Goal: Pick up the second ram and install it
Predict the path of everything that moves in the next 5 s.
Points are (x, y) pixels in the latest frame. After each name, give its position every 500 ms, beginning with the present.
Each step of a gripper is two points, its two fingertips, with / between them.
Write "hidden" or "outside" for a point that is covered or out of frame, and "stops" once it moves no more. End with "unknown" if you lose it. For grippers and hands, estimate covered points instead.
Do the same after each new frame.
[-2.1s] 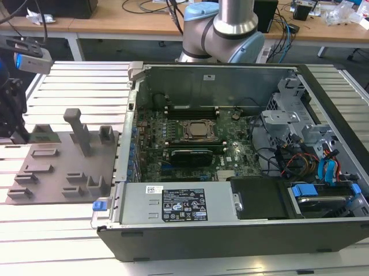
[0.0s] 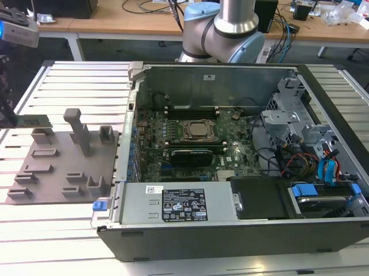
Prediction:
green RAM stick: (7, 122) (5, 116) (4, 110) (2, 104) (0, 98) (2, 96) (5, 94) (12, 93) (35, 94) (57, 94) (80, 94)
gripper: (15, 121)/(14, 123) (11, 115)/(10, 117) (7, 109)/(5, 111) (3, 104)/(2, 106) outside (0, 96)/outside (4, 92)/(3, 94) (23, 93)/(22, 95) (43, 94)/(42, 95) (67, 94)/(66, 96) (84, 94)/(83, 96)

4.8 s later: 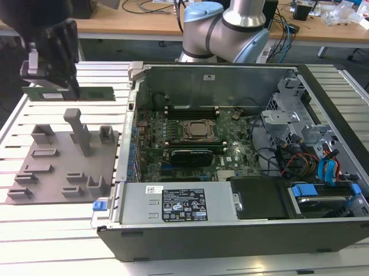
green RAM stick: (70, 94) (94, 94) (119, 95) (142, 95) (161, 95) (186, 96) (204, 97) (212, 98) (213, 99) (213, 103) (214, 106)
gripper: (78, 94)/(77, 96) (101, 95)/(101, 96) (125, 95)/(125, 97) (147, 96)/(147, 97) (166, 96)/(166, 98) (187, 97)/(187, 98) (205, 98)/(205, 100) (215, 97)/(215, 98) (214, 100)/(215, 102) (215, 103)/(215, 104) (215, 107)/(215, 109)

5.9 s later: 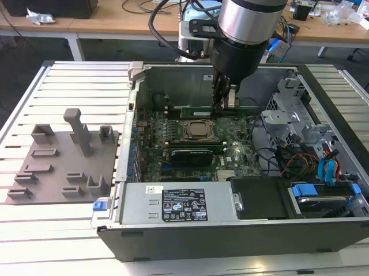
green RAM stick: (214, 113) (214, 113) (213, 114) (212, 116) (210, 122) (208, 125) (207, 124) (206, 121) (204, 122) (203, 124) (201, 127)
gripper: (215, 113)/(215, 114) (215, 113)/(215, 114) (215, 113)/(215, 114) (213, 116)/(213, 117) (211, 122)/(212, 124) (209, 126)/(210, 128) (208, 123)/(208, 124) (206, 121)/(206, 123) (205, 122)/(205, 124) (203, 125)/(203, 126) (200, 127)/(200, 129)

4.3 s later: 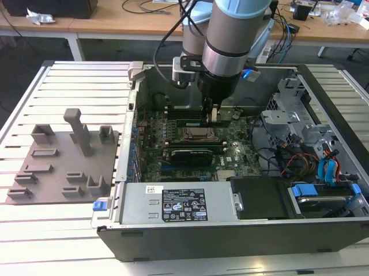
green RAM stick: (203, 123) (201, 126) (200, 129) (199, 131) (197, 135) (197, 137) (197, 139) stops
gripper: (204, 124)/(204, 125) (201, 127)/(201, 128) (200, 129)/(200, 131) (199, 132)/(199, 134) (197, 135)/(197, 137) (197, 136)/(197, 138) (197, 139)/(197, 140) stops

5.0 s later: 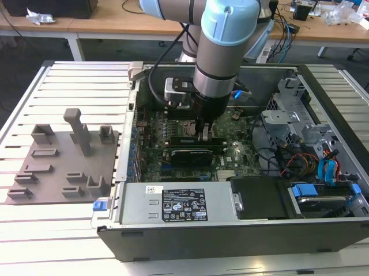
gripper: (198, 141)/(198, 142) (198, 142)/(198, 143) (198, 143)/(198, 144) (198, 142)/(198, 144) (198, 133)/(199, 137) (200, 126)/(200, 126) (200, 126)/(200, 126) (203, 127)/(203, 127) (211, 131)/(211, 131) (217, 136)/(217, 136) (218, 138)/(218, 138)

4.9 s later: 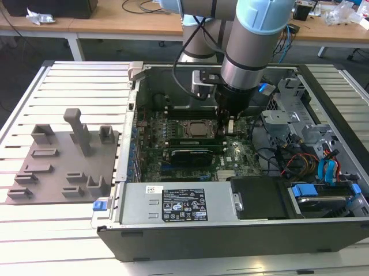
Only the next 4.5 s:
gripper: (218, 137)/(218, 137) (218, 136)/(218, 136) (205, 135)/(205, 135) (193, 136)/(193, 136) (179, 137)/(179, 137) (178, 139)/(178, 139) (178, 139)/(178, 139) (189, 136)/(189, 136) (199, 133)/(199, 134) (200, 126)/(200, 126)

